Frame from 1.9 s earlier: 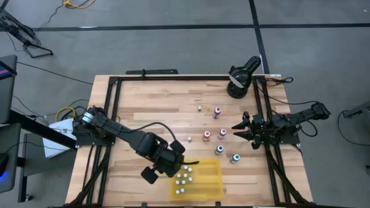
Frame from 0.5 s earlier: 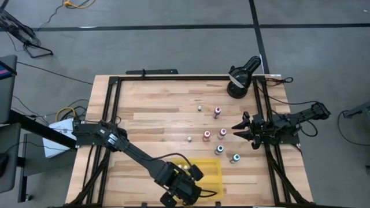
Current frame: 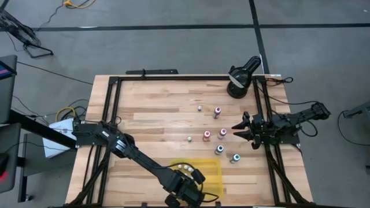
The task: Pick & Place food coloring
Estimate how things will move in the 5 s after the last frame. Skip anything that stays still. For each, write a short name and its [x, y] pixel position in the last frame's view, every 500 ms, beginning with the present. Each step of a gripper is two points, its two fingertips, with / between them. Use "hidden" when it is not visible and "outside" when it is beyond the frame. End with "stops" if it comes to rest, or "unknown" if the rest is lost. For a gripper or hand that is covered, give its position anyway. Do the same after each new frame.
robot's left gripper: [192, 191]/[190, 193] [192, 188]/[189, 190] [191, 186]/[189, 188] [191, 186]/[188, 188] [191, 185]/[187, 189] [196, 186]/[193, 190] [203, 173]/[201, 178] [202, 151]/[201, 156] [194, 136]/[192, 140] stops

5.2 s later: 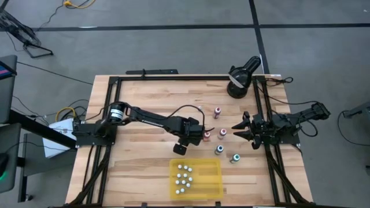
robot's left gripper: [191, 137]/[189, 141] [192, 136]/[190, 140] [192, 135]/[191, 139] [194, 135]/[192, 139] [196, 134]/[194, 138] [194, 134]/[193, 138] [194, 134]/[193, 136] [197, 132]/[196, 135] [191, 136]/[190, 138] [182, 166]/[180, 168] [187, 169]/[185, 171]

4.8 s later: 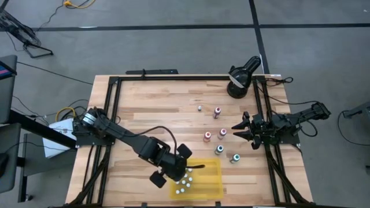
robot's left gripper: [182, 170]/[180, 172] [196, 170]/[194, 172] [200, 169]/[199, 172] [198, 170]/[197, 172] [198, 171]/[197, 173] [199, 170]/[197, 173] [199, 169]/[196, 173] [201, 167]/[198, 172] [192, 161]/[189, 166] [165, 149]/[163, 154] [145, 141]/[143, 145]

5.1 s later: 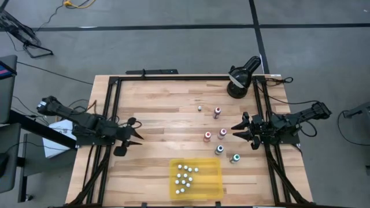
robot's left gripper: [144, 140]/[142, 144] [142, 123]/[141, 128] [142, 117]/[142, 122] [143, 114]/[144, 119] [145, 122]/[144, 127] stops
robot's right gripper: [233, 134]/[231, 129] [233, 134]/[231, 129] [233, 134]/[231, 129] [233, 134]/[231, 129] [233, 134]/[231, 129] [233, 134]/[231, 129] [235, 129]/[233, 127] [227, 136]/[227, 131] [215, 128]/[213, 119] [199, 113]/[199, 104] [199, 110]/[198, 103]

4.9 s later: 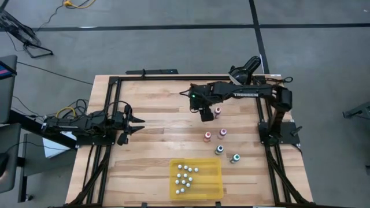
robot's right gripper: [199, 111]/[198, 103] [199, 111]/[198, 104] [199, 112]/[198, 105] [199, 110]/[199, 105] [199, 112]/[199, 107] [198, 111]/[198, 107] [198, 110]/[198, 109] [200, 111]/[201, 109] [207, 119]/[207, 118] [208, 146]/[208, 144] [208, 167]/[207, 165]

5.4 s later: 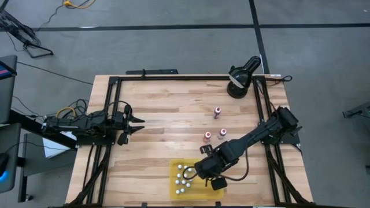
robot's right gripper: [207, 173]/[206, 171] [202, 170]/[201, 168] [201, 166]/[201, 164] [201, 167]/[200, 161] [203, 168]/[201, 160] [211, 160]/[210, 152] [230, 143]/[236, 138] [236, 150]/[243, 144] [237, 160]/[242, 152] [235, 163]/[237, 155] [234, 161]/[235, 155]

